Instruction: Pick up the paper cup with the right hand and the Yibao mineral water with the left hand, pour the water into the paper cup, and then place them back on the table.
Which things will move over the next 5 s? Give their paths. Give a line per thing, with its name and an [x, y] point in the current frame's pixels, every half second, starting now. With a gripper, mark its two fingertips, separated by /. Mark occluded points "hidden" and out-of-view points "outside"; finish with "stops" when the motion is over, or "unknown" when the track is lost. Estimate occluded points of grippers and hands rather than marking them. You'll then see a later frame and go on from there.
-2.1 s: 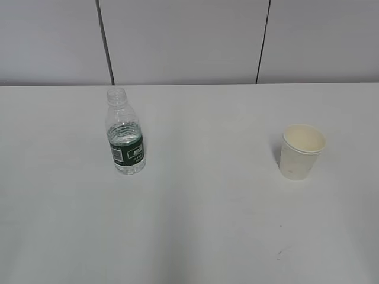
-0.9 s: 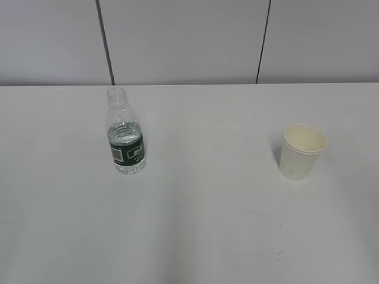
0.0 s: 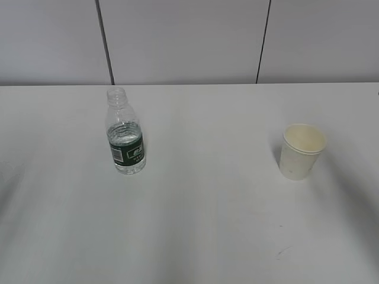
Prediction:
white paper cup: [301, 152] [301, 152] [301, 152] [301, 152] [301, 152] [301, 152] [301, 152] [299, 150] [297, 148] [292, 144] [289, 143]
robot's left gripper: outside outside outside/[3, 122] outside/[1, 114] stops
robot's right gripper: outside [358, 109]/outside [331, 125]/[357, 123] [316, 155]/[340, 152] [311, 172]/[334, 170] [297, 181]/[327, 178] [285, 174]/[318, 172] [279, 165]/[310, 164] [278, 151]/[309, 150] [271, 146]/[302, 145] [270, 149]/[297, 148]

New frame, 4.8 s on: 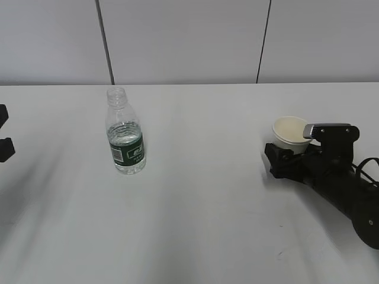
clear water bottle with green label: [125, 134] [125, 134] [125, 134] [125, 134] [125, 134] [125, 134] [124, 133] [121, 130] [117, 126] [115, 123] [117, 121]
white paper cup: [290, 143] [288, 143] [272, 147] [256, 151] [246, 154] [244, 155] [242, 157] [227, 158] [207, 158] [191, 157] [185, 154]
robot's left gripper: outside/[0, 112] outside/[5, 123] [22, 127]/[38, 130] [60, 153]/[87, 164] [91, 141]/[115, 152] [124, 130]/[145, 141] [130, 130]/[146, 138] [134, 133]/[147, 140] [128, 128]/[140, 139] [115, 127]/[126, 141] [120, 119]/[129, 135]
robot's right gripper: [269, 149]/[298, 148] [272, 149]/[295, 148] [251, 154]/[271, 148] [241, 161]/[259, 152] [232, 163]/[248, 152] [230, 165]/[246, 154] [229, 166]/[245, 154] [219, 168]/[233, 154] [197, 168]/[208, 153] [183, 169]/[193, 154] [178, 166]/[187, 151]

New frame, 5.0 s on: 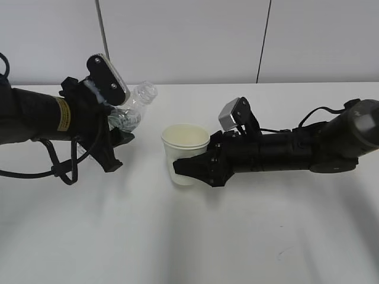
clear water bottle with green label: [117, 121] [118, 118] [118, 117] [116, 117] [113, 114] [111, 110] [110, 108] [110, 107] stops
white paper cup: [185, 154] [184, 151] [182, 152] [180, 155] [175, 159] stops
robot's left gripper: [120, 119]/[129, 135] [122, 113]/[129, 131] [121, 109]/[126, 128] [116, 109]/[120, 128] [115, 106]/[117, 126] [113, 102]/[113, 122] [113, 99]/[112, 119] [113, 97]/[111, 117] [110, 95]/[108, 115] stops
robot's right gripper: [178, 166]/[187, 152] [178, 161]/[186, 147] [178, 160]/[186, 146] [172, 169]/[180, 154] [169, 171]/[177, 156] stops

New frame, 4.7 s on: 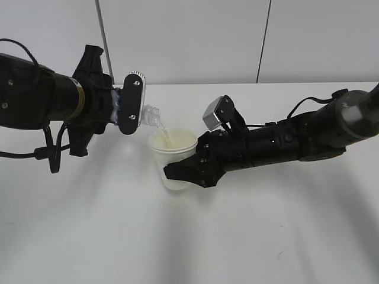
white paper cup: [175, 159] [174, 159] [174, 159] [174, 159] [174, 159] [174, 160] [174, 160] [174, 160] [174, 160] [175, 157] [176, 151]
robot's left gripper: [110, 93]/[107, 113] [109, 93]/[106, 112] [110, 92]/[107, 111] [109, 92]/[106, 111] [109, 91]/[106, 110] [110, 91]/[106, 109] [110, 90]/[106, 109] [109, 90]/[106, 109] [109, 92]/[107, 111] [113, 99]/[117, 118] [108, 104]/[122, 119]
robot's right gripper: [169, 171]/[177, 156] [169, 171]/[177, 156] [169, 171]/[177, 156] [169, 171]/[177, 156] [169, 171]/[177, 156] [169, 172]/[177, 156] [169, 172]/[177, 157] [169, 172]/[177, 157] [169, 172]/[177, 157] [169, 170]/[177, 155] [170, 162]/[180, 149]

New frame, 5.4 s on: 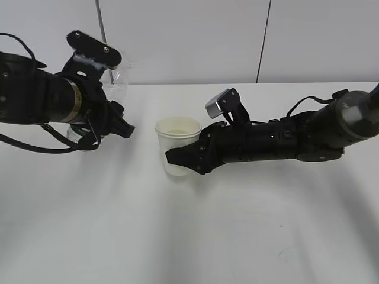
clear water bottle with green label: [99, 105] [93, 99] [90, 98] [95, 100] [93, 94] [94, 91] [94, 90] [94, 88] stops
white paper cup: [178, 146] [180, 141] [181, 138] [181, 136] [189, 126] [220, 112] [235, 107] [250, 103] [259, 100] [270, 101] [268, 107]
robot's left gripper: [99, 104]/[117, 115] [91, 101]/[109, 111] [87, 98]/[104, 105] [100, 104]/[114, 111] [99, 94]/[113, 100] [101, 93]/[115, 99] [101, 89]/[115, 95] stops
robot's right gripper: [170, 156]/[181, 144] [170, 151]/[182, 140] [171, 146]/[183, 137] [171, 145]/[183, 135] [176, 134]/[190, 126] [207, 119]/[220, 113] [229, 113]/[243, 106] [241, 106]/[258, 101] [247, 106]/[265, 102] [257, 105]/[276, 102] [256, 112]/[275, 109]

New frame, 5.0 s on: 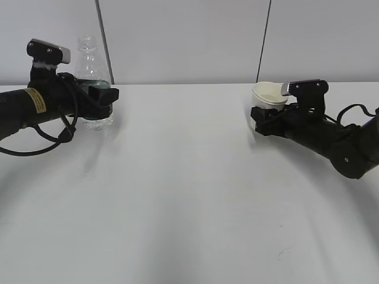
clear water bottle with green label: [94, 86] [95, 89] [96, 94] [98, 100] [98, 105] stops
white paper cup: [268, 107] [267, 111] [266, 113] [266, 113] [266, 113] [266, 113] [266, 115] [267, 117] [268, 117] [265, 118] [264, 118]
robot's left gripper: [102, 87]/[116, 93] [103, 92]/[117, 98] [104, 92]/[117, 98] [105, 100]/[119, 106] [106, 107]/[119, 111] stops
robot's right gripper: [256, 112]/[275, 109] [255, 119]/[273, 115] [255, 119]/[274, 115] [255, 119]/[274, 115] [255, 119]/[274, 115] [253, 119]/[275, 115] [252, 122]/[275, 117] [253, 123]/[276, 120] [254, 123]/[276, 120] [250, 124]/[274, 120] [252, 128]/[277, 124]

